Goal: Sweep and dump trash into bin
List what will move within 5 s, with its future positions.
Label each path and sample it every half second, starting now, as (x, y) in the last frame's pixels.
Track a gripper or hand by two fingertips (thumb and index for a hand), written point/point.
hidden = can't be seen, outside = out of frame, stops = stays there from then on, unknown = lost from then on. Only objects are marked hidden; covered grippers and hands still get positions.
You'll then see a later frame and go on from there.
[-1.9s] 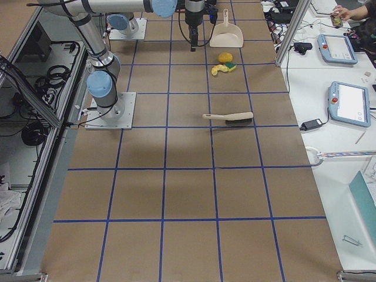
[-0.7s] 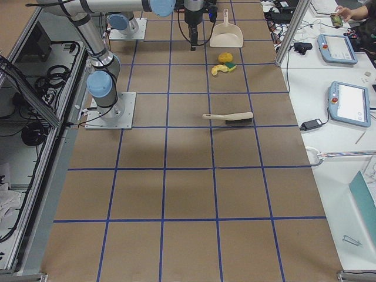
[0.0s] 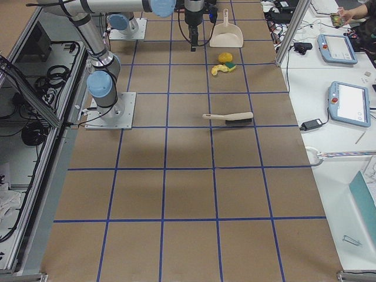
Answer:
robot's right gripper: (192, 39)/(193, 51) (191, 40)/(193, 52) (190, 46)/(192, 58) (191, 64)/(192, 77) (197, 85)/(199, 99) (203, 100)/(206, 115) (206, 109)/(209, 124) (206, 110)/(208, 124) (207, 110)/(208, 123) (207, 112)/(208, 123) (207, 115)/(208, 121)

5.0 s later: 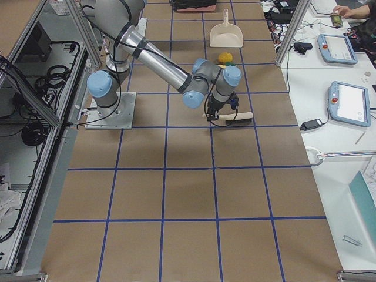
beige hand brush with black bristles: (232, 118) (235, 114) (237, 108) (238, 96) (237, 89) (236, 84) (232, 79) (228, 74) (224, 74) (221, 73) (219, 72)
human hand: (338, 15)/(332, 13) (345, 18)/(340, 15) (349, 20)/(345, 17) stops
robot's left gripper: outside outside outside outside/(204, 1) (224, 9)/(212, 11) (230, 16)/(218, 16) (230, 19)/(218, 20) (229, 20)/(222, 20) (226, 20)/(225, 20) (226, 20)/(225, 20) (229, 20)/(222, 20)
robot's right gripper: (207, 115)/(208, 121) (208, 116)/(209, 119) (213, 108)/(214, 112) (214, 98)/(215, 102) (213, 89)/(214, 92) (212, 82)/(212, 85) (208, 72)/(208, 75) (202, 68)/(202, 71) (198, 68)/(198, 71) (196, 67)/(196, 70) (194, 64)/(194, 68)

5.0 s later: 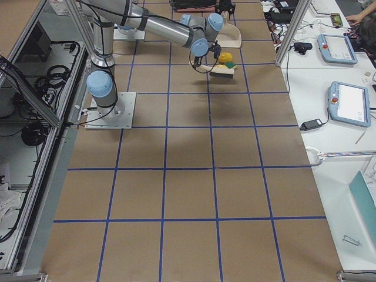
beige hand brush with black bristles: (219, 72) (220, 70) (220, 68) (221, 66) (222, 62) (223, 59) (223, 56) (222, 54) (220, 50) (218, 43) (216, 37)
round yellow-orange toy food: (226, 58) (226, 57) (226, 57) (226, 56) (228, 54) (229, 52) (230, 50) (229, 47) (230, 45) (231, 42) (233, 39)
curved pale yellow bread piece: (219, 69) hidden hidden hidden hidden hidden (220, 58) (219, 57) (219, 55) (219, 50) (219, 45)
green and yellow sponge: (230, 66) (232, 66) (233, 65) (234, 65) (235, 63) (236, 62) (237, 60) (236, 57) (235, 55) stops
robot's right gripper: (194, 64)/(194, 68) (194, 62)/(193, 65) (195, 61)/(194, 64) (197, 59)/(196, 62) (199, 55)/(199, 58) (200, 52)/(199, 55) (199, 51)/(199, 54) (198, 48)/(198, 51) (197, 45)/(196, 48) (196, 41)/(195, 44) (196, 34)/(195, 37)

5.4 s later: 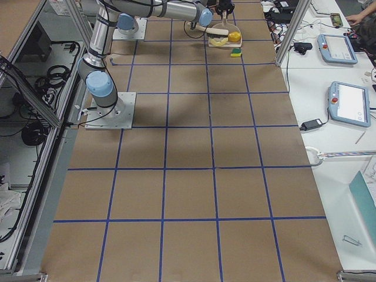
beige hand brush with black bristles: (214, 32) (215, 33) (217, 33) (219, 35) (225, 39) (230, 46) (235, 53) (237, 57) (235, 55) (232, 53) (229, 49)
human hand: (350, 21)/(345, 18) (349, 19)/(344, 14) (349, 17)/(343, 11) (347, 15)/(341, 9) (339, 12)/(334, 8) stops
robot's right gripper: (193, 26)/(192, 29) (193, 16)/(192, 19) (195, 22)/(194, 25) (196, 26)/(195, 29) (200, 33)/(200, 36) (206, 44)/(206, 47) (212, 51)/(212, 53) (215, 55)/(215, 58) (212, 54)/(212, 57) (209, 50)/(208, 53) (206, 46)/(206, 49)

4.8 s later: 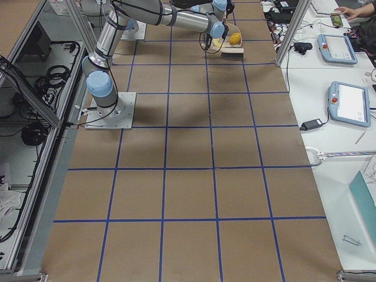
beige hand brush with black bristles: (230, 51) (228, 46) (225, 42) (221, 39) (222, 37) (224, 37) (228, 41) (231, 43) (234, 48) (239, 64) (243, 80)
beige dustpan: (225, 34) (225, 34) (225, 34) (225, 34) (225, 34) (225, 34) (225, 34) (225, 34) (224, 31) (222, 20) (220, 10)
round yellow-orange toy food: (235, 38) (235, 38) (232, 35) (228, 31) (228, 30) (228, 30) (229, 30) (229, 30) (228, 28) (225, 17) (223, 7)
curved pale yellow bread piece: (219, 42) (217, 41) (217, 38) (218, 34) (218, 33) (218, 34) (218, 34) (218, 34) (217, 32) (215, 22) (213, 12)
green and yellow sponge: hidden hidden hidden hidden hidden hidden hidden hidden (229, 36) (226, 25) (224, 15)
robot's left gripper: (227, 19)/(223, 19) (227, 19)/(223, 19) (227, 19)/(223, 20) (227, 19)/(223, 20) (227, 19)/(222, 20) (227, 19)/(223, 19) (227, 19)/(223, 19) (227, 19)/(223, 19) (226, 19)/(222, 19) (227, 13)/(222, 13) outside
robot's right gripper: (207, 47)/(206, 50) (205, 43)/(204, 46) (201, 40)/(200, 43) (199, 35)/(199, 38) (200, 29)/(199, 32) (203, 31)/(202, 34) (206, 35)/(205, 38) (206, 37)/(205, 40) (208, 44)/(208, 47) (214, 60)/(214, 63) (217, 78)/(217, 82)

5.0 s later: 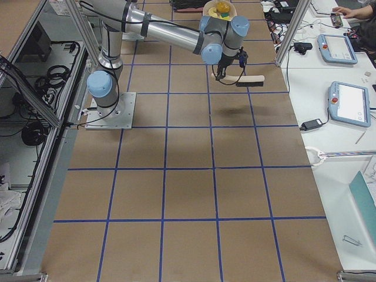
beige hand brush with black bristles: (243, 80) (239, 95) (234, 110) (234, 113) (234, 115) stops
beige dustpan: (220, 10) hidden hidden hidden hidden hidden hidden hidden (231, 23) (230, 26) (227, 31)
robot's left gripper: outside outside outside outside outside outside outside outside (231, 2)/(227, 2) (233, 17)/(229, 17) (229, 20)/(225, 20)
robot's right gripper: (217, 77)/(217, 81) (212, 96)/(212, 100) (209, 108)/(210, 112) (209, 112)/(209, 116) (209, 113)/(209, 117) (209, 114)/(209, 117) (208, 114)/(208, 118) (208, 114)/(208, 119) (209, 109)/(210, 122) (208, 101)/(210, 115) (211, 84)/(211, 98)

